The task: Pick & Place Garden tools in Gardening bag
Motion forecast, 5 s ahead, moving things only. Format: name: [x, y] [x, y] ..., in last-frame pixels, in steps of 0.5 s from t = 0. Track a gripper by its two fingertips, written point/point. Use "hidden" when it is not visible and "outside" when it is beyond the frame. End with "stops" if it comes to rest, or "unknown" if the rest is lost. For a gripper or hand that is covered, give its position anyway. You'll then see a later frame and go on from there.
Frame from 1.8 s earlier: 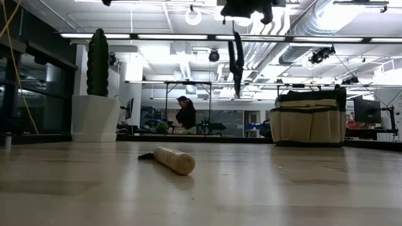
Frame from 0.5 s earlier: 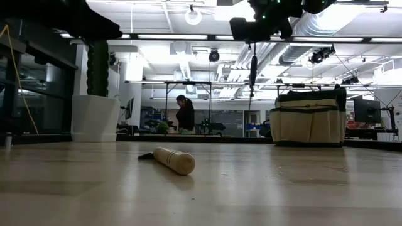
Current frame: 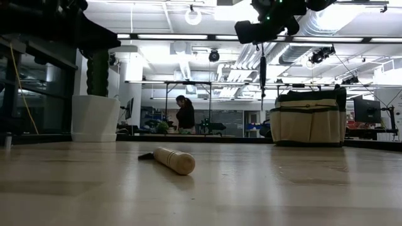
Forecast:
black pruning shears: [263, 80] [276, 73] [269, 77] [272, 80] [275, 77] [276, 76] [273, 80] [276, 82] [273, 85] [273, 94] [274, 97]
robot's left gripper: [121, 43]/[118, 37] [116, 52]/[112, 46] [115, 59]/[112, 52] stops
robot's right gripper: [254, 43]/[254, 43] [261, 37]/[261, 37] [264, 42]/[264, 42] [264, 43]/[264, 43] [265, 42]/[265, 42] [264, 40]/[264, 40] [263, 44]/[264, 44] [268, 45]/[268, 45] [264, 48]/[264, 48] [265, 57]/[265, 57] [267, 60]/[267, 60]

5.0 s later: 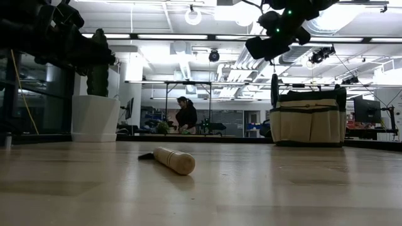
black pruning shears: [274, 97] [274, 102] [276, 102] [276, 102] [276, 104] [275, 107] [274, 109] stops
robot's left gripper: [115, 61]/[112, 54] [115, 60]/[112, 54] [115, 61]/[112, 54] [115, 61]/[112, 54] [115, 61]/[112, 55] [114, 65]/[111, 58] [113, 67]/[110, 61] [113, 67]/[110, 61] [113, 67]/[110, 61] [113, 68]/[110, 61] [94, 80]/[87, 71]
robot's right gripper: [267, 60]/[267, 60] [269, 66]/[269, 66] [273, 64]/[273, 64] [274, 63]/[274, 63] [277, 72]/[278, 72] [267, 76]/[268, 76] [264, 79]/[265, 79] [264, 79]/[266, 79] [258, 76]/[269, 77] [255, 73]/[266, 75] [251, 70]/[261, 74]

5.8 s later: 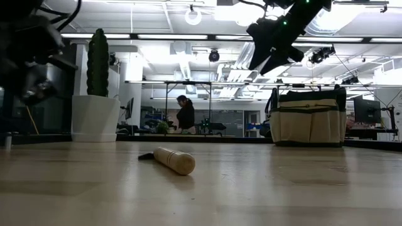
robot's left gripper: [20, 95]/outside outside outside outside outside outside outside outside outside outside [40, 82]/[31, 84]

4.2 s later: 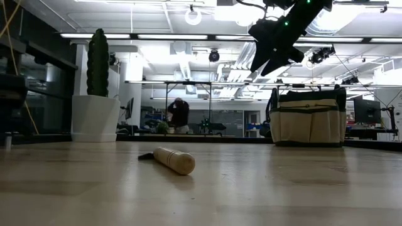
wooden-handled trowel: hidden hidden [83, 48] [134, 33] [153, 13] [164, 14] [168, 13] [172, 12] [173, 12] stops
robot's left gripper: outside outside [82, 52]/[78, 55] [134, 32]/[134, 35] [155, 10]/[157, 11] [164, 14]/[166, 16] [171, 13]/[173, 14] [172, 12]/[174, 13] [173, 12]/[175, 13] [175, 11]/[177, 13] [177, 11]/[179, 12]
robot's right gripper: [253, 72]/[262, 75] [252, 71]/[261, 75] [247, 66]/[256, 72] [224, 32]/[232, 42] outside/[203, 12] outside outside outside outside outside outside

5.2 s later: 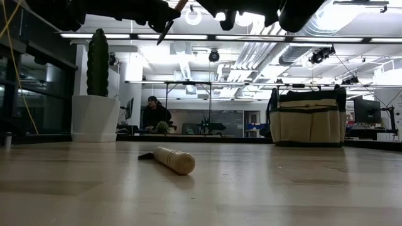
wooden-handled trowel: [177, 13] [176, 13] [177, 15] [194, 21] [236, 38] [275, 58] [287, 82] [290, 99] [299, 99] [312, 97] [330, 99]
robot's left gripper: [177, 11]/[179, 12] [178, 13]/[180, 14] [175, 13]/[181, 17] [169, 13]/[179, 20] [165, 13]/[168, 17] [148, 27]/[141, 25] [133, 37]/[125, 34] [124, 40]/[115, 34] stops
robot's right gripper: outside outside outside outside [234, 8]/[235, 10] [259, 28]/[260, 30] [261, 58]/[262, 59] [264, 76]/[264, 76] [279, 68]/[279, 68] [293, 66]/[293, 67] [309, 72]/[308, 72]

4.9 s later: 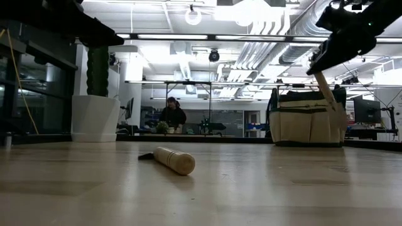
wooden-handled trowel: [330, 99] [327, 95] [320, 85] [320, 82] [324, 86] [324, 95] [322, 104] [326, 106] stops
robot's left gripper: [124, 41]/[115, 34] [124, 41]/[115, 34] [124, 41]/[115, 34] [124, 41]/[115, 34] [124, 42]/[115, 35] [124, 42]/[115, 35] [122, 48]/[112, 42] [122, 48]/[112, 42] [122, 48]/[112, 42] [122, 48]/[112, 41] [126, 55]/[116, 50]
robot's right gripper: [309, 73]/[308, 73] [306, 66]/[305, 66] [307, 59]/[306, 58] [307, 52]/[306, 51] [311, 60]/[310, 59] [303, 67]/[302, 66] [304, 82]/[303, 81] [307, 83]/[307, 82] [308, 82]/[312, 80] [306, 70]/[313, 70] [306, 56]/[313, 60]

